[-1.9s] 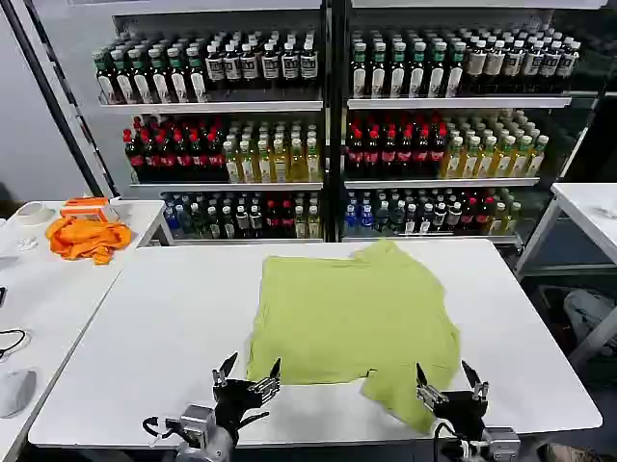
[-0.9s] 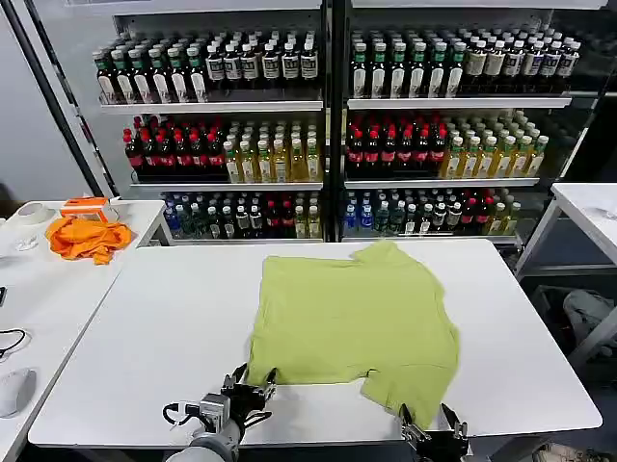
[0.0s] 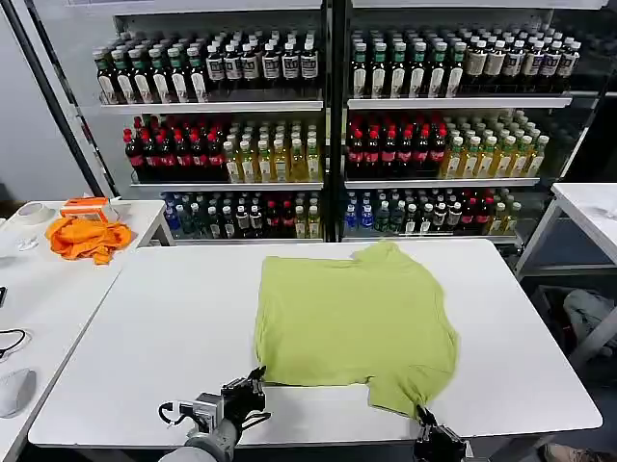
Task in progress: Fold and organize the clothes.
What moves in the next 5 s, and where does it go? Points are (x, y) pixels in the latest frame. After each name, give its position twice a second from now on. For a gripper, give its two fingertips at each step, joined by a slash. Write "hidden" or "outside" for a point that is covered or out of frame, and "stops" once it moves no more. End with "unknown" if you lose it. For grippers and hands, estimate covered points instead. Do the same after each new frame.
light green T-shirt: (357, 322) (358, 321) (357, 313) (356, 309) (355, 306) (355, 306) (355, 306) (355, 306) (354, 311) (353, 322) (353, 336)
robot's left gripper: (265, 370)/(265, 370) (261, 357)/(262, 357) (264, 343)/(265, 343) (268, 326)/(269, 326) (253, 317)/(284, 324) (250, 319)/(281, 326) (268, 327)/(269, 327) (269, 335)/(270, 336) (265, 340)/(266, 340) (264, 358)/(264, 358) (260, 385)/(261, 385)
robot's right gripper: (428, 404)/(428, 404) (448, 377)/(448, 377) (445, 344)/(445, 344) (438, 323)/(438, 323) (416, 322)/(449, 317) (425, 327)/(458, 323) (446, 339)/(454, 339) (445, 342)/(445, 342) (448, 348)/(448, 348) (450, 362)/(450, 362) (432, 388)/(466, 382)

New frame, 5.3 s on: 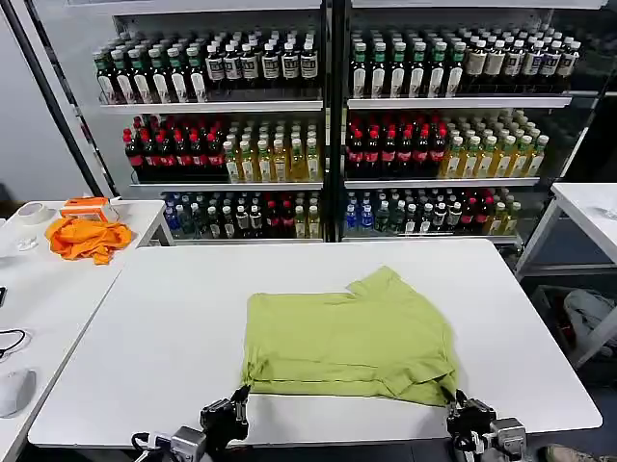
robot's left gripper: (234, 384)/(268, 395) (224, 370)/(259, 380) (231, 342)/(264, 350) (245, 305)/(275, 311) (250, 295)/(278, 300) (264, 299)/(267, 299) (267, 305)/(268, 305) (267, 300)/(268, 300) (266, 287)/(267, 287) (264, 302)/(265, 302) (263, 332)/(263, 333)
robot's right gripper: (434, 387)/(469, 380) (446, 353)/(483, 348) (423, 311)/(455, 307) (394, 282)/(422, 278) (383, 273)/(409, 271) (385, 277)/(385, 277) (385, 282)/(385, 282) (384, 274)/(384, 274) (399, 263)/(399, 263) (422, 282)/(422, 282) (435, 314)/(435, 314)

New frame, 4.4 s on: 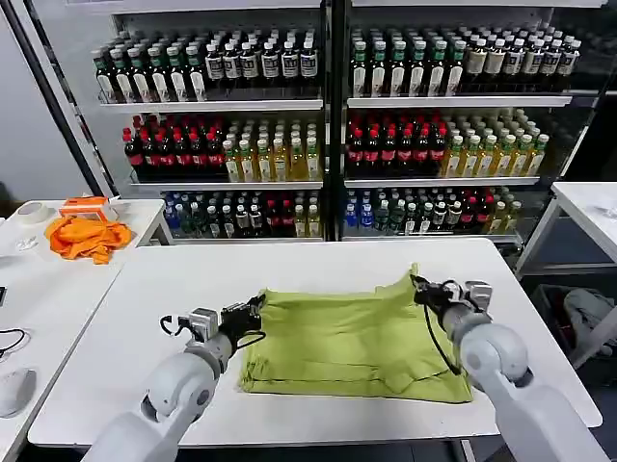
light green T-shirt: (357, 344) (355, 352) (353, 360) (352, 363) (352, 363) (352, 363) (352, 363) (340, 361) (270, 354) (245, 350) (260, 351)
robot's left gripper: (265, 297)/(265, 297) (264, 326)/(265, 326) (259, 342)/(259, 342) (242, 334)/(272, 343) (239, 341)/(272, 347) (259, 353)/(260, 353) (258, 353)/(259, 353) (252, 350)/(253, 350) (184, 331)/(185, 330) (160, 306)/(161, 306) (249, 314)/(253, 312)
robot's right gripper: (418, 277)/(418, 277) (434, 307)/(434, 307) (418, 326)/(451, 325) (413, 334)/(446, 332) (417, 342)/(451, 341) (420, 348)/(454, 346) (419, 347)/(454, 344) (420, 340)/(454, 337) (422, 329)/(457, 326) stops

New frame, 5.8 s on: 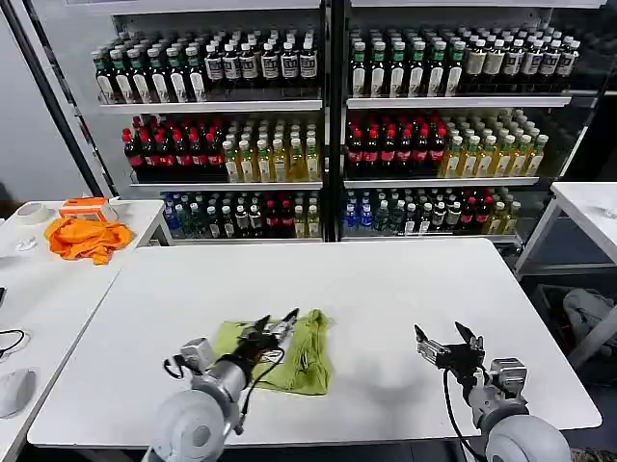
light green T-shirt: (273, 354) (273, 354) (273, 354) (277, 354) (281, 354) (238, 342) (138, 318) (163, 330) (169, 330) (121, 311) (99, 313)
robot's left gripper: (278, 320)/(306, 314) (209, 333)/(239, 328) (210, 346)/(239, 341) (234, 346)/(234, 346) (238, 343)/(239, 343) (229, 331)/(230, 330) (111, 284)/(111, 283) (141, 321)/(142, 321) (184, 302)/(185, 302) (103, 288)/(104, 289) (72, 283)/(73, 284)

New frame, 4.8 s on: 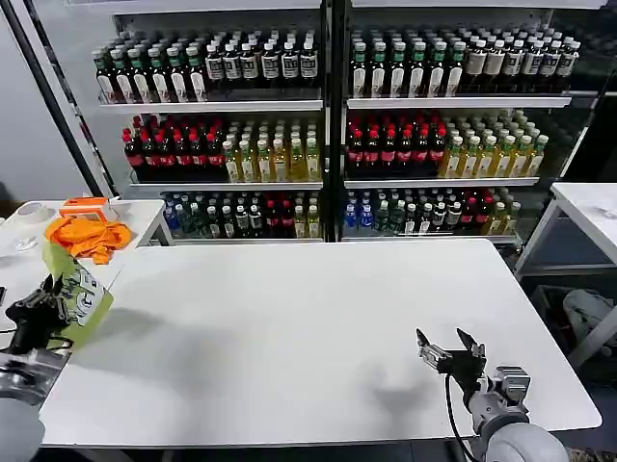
light green T-shirt: (71, 298) (140, 334) (163, 338) (195, 341) (236, 343) (241, 346) (241, 346) (243, 345) (246, 343) (265, 338) (311, 324)
robot's left gripper: (62, 276)/(63, 277) (122, 302)/(123, 303) (192, 328)/(192, 328) (233, 348)/(234, 348) (271, 331)/(302, 348) (273, 321)/(306, 330) (213, 319)/(247, 319) (195, 326)/(229, 323) (192, 328)/(225, 324) (195, 329)/(228, 325) (204, 331)/(237, 327)
robot's right gripper: (423, 327)/(457, 327) (429, 330)/(464, 329) (434, 332)/(469, 332) (433, 332)/(468, 332) (422, 327)/(456, 326) (369, 320)/(400, 319) (299, 326)/(327, 325) (283, 337)/(288, 337) (285, 337)/(285, 337) (295, 329)/(295, 329) (348, 320)/(348, 320)

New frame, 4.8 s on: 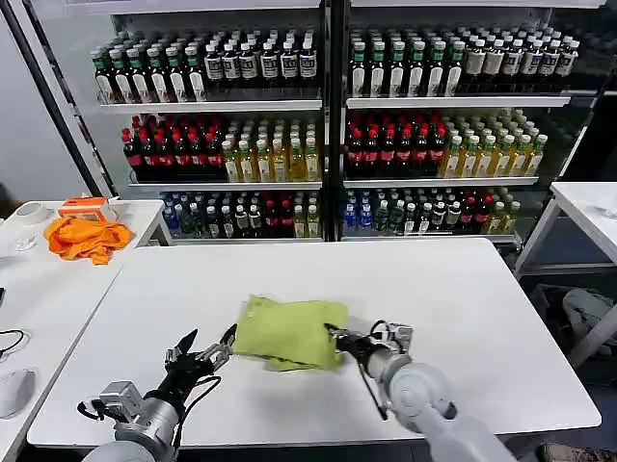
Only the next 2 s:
light green T-shirt: (290, 333) (343, 311) stops
robot's left gripper: (201, 332)/(233, 327) (210, 331)/(242, 328) (209, 328)/(243, 327) (209, 320)/(245, 322) (205, 317)/(243, 322)
robot's right gripper: (321, 325)/(321, 325) (373, 304)/(388, 302) (391, 289)/(420, 285) (424, 292)/(459, 289) (436, 308)/(475, 304)

